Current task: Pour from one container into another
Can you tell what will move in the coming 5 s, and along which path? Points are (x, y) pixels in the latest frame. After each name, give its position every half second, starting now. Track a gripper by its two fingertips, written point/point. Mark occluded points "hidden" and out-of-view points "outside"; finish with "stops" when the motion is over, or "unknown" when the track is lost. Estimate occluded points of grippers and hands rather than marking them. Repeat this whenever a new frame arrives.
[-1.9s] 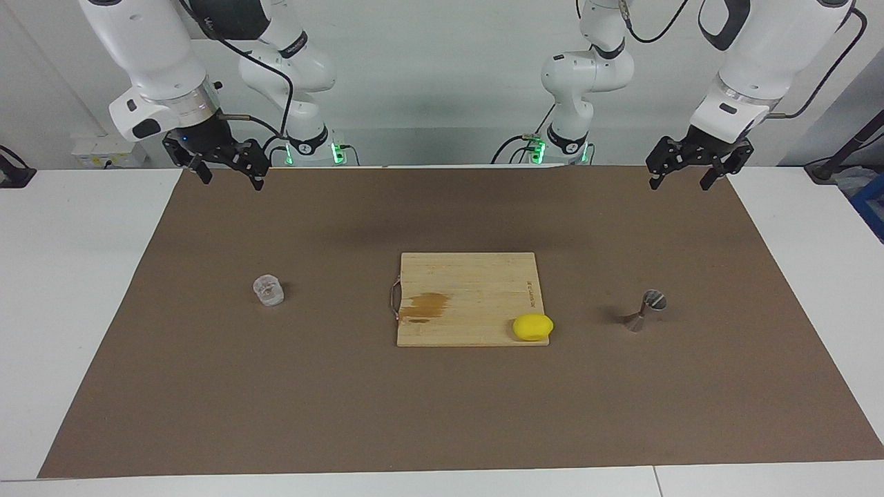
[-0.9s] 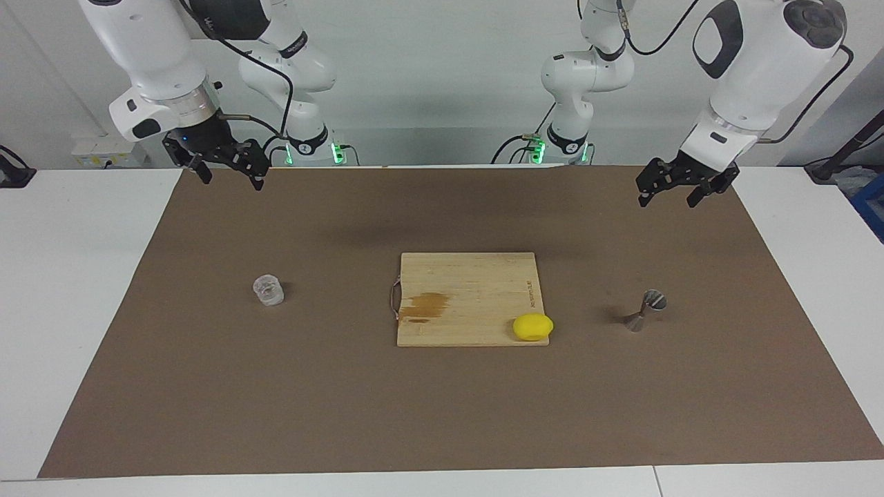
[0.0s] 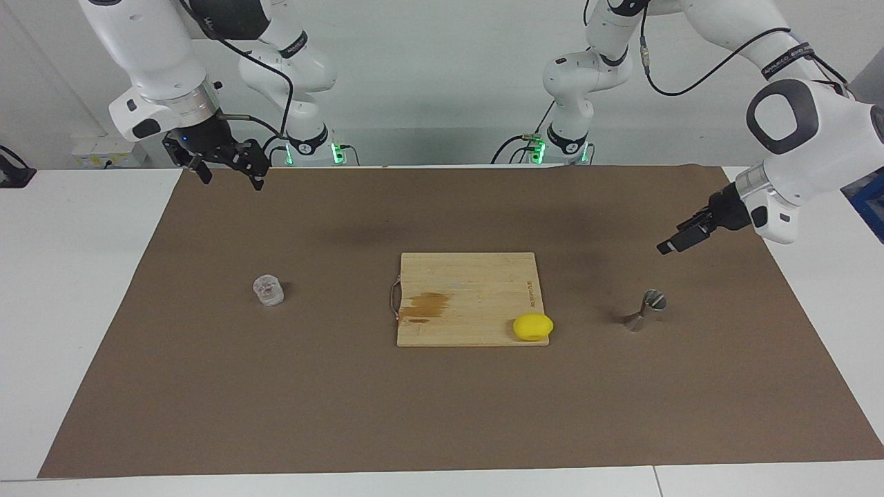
metal jigger: (645, 311) (645, 311) (645, 311) (645, 311) (645, 311) (645, 311) (643, 310) (641, 308) (628, 304) (594, 290) (531, 283)
robot's left gripper: (664, 251)/(680, 232) (687, 278)/(674, 246) (689, 290)/(664, 256) (687, 300)/(658, 268) (676, 305)/(646, 273) (669, 310)/(639, 278) (664, 310)/(637, 283) (655, 307)/(639, 290) (647, 304)/(632, 286) (613, 289)/(599, 269) (543, 282)/(530, 261)
robot's right gripper: (211, 180)/(258, 186) (211, 180)/(258, 186) (211, 180)/(258, 186) (211, 180)/(258, 186) (211, 180)/(258, 186) (211, 180)/(258, 186) (211, 180)/(258, 186) (211, 180)/(258, 186) (211, 180)/(258, 186) (213, 182)/(256, 189) (220, 194)/(253, 211)

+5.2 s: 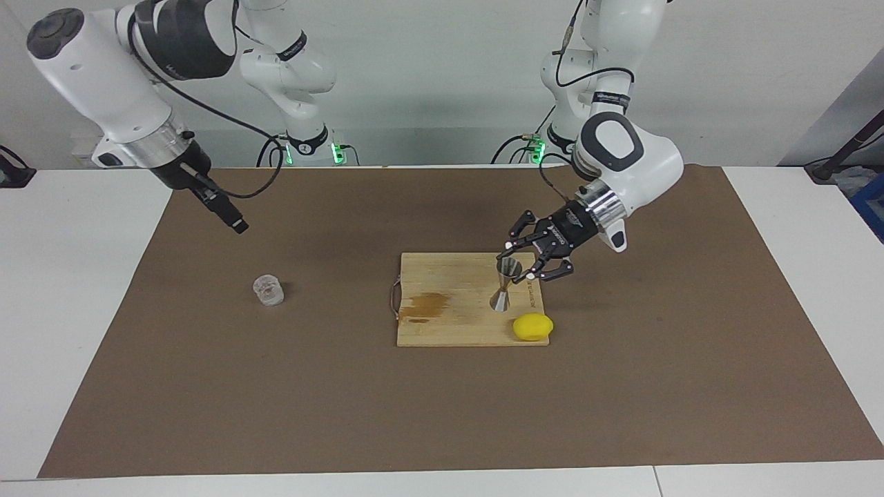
metal jigger: (504, 283) (455, 282) (430, 286) (427, 296) stops
small clear glass: (268, 290) (268, 290) (268, 290) (268, 290) (268, 290) (268, 290) (268, 290) (268, 290) (267, 290) (279, 287) (313, 283)
robot's left gripper: (517, 282)/(503, 263) (463, 278)/(448, 260) (433, 288)/(418, 271) (430, 294)/(416, 278) (431, 297)/(416, 279) (439, 300)/(414, 269) (441, 288)/(414, 256) (474, 296)/(452, 263) (517, 301)/(508, 271) (578, 312)/(577, 286) (630, 290)/(651, 275)
robot's right gripper: (222, 205)/(245, 227) (221, 236)/(227, 267) (229, 263)/(227, 298) (240, 277)/(238, 311) (253, 281)/(254, 314) (265, 278)/(266, 310) (270, 277)/(269, 310) (271, 282)/(268, 309) (273, 288)/(270, 306) (274, 283)/(271, 301) (318, 278)/(316, 298)

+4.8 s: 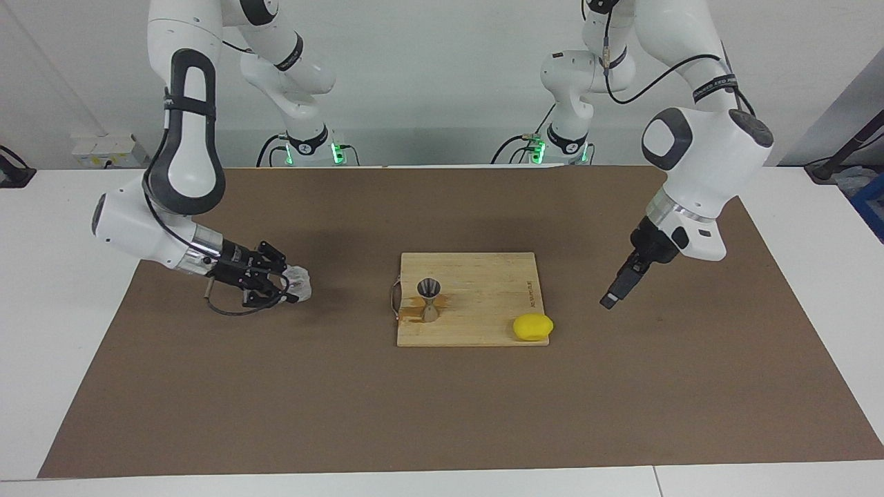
small clear glass: (296, 283) (346, 283) (384, 287) (397, 290) (407, 291) stops
robot's left gripper: (610, 303)/(624, 283) (645, 261)/(683, 255) (646, 186)/(691, 187) (652, 173)/(698, 175) stops
robot's right gripper: (302, 280)/(300, 299) (348, 278)/(346, 299) (382, 284)/(381, 305) (391, 289)/(392, 309) (397, 289)/(400, 308) stops

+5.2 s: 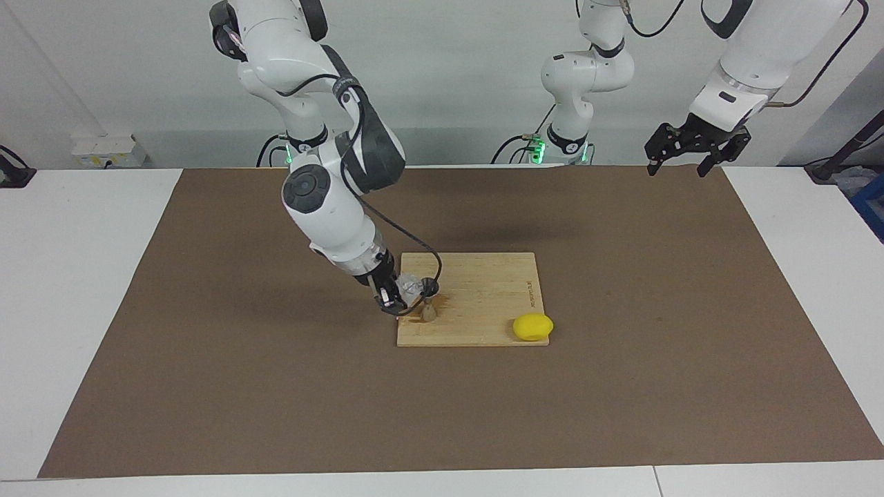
small clear glass: (409, 290) (350, 300) (299, 301) (276, 296) (268, 295) stops
robot's right gripper: (397, 288)/(402, 308) (350, 298)/(351, 317) (301, 298)/(299, 316) (280, 292)/(277, 310) (263, 286)/(256, 314) (235, 271)/(234, 299) (224, 257)/(249, 273) (257, 256)/(292, 265) (244, 230)/(285, 238) (233, 199)/(280, 205) (233, 193)/(280, 201)

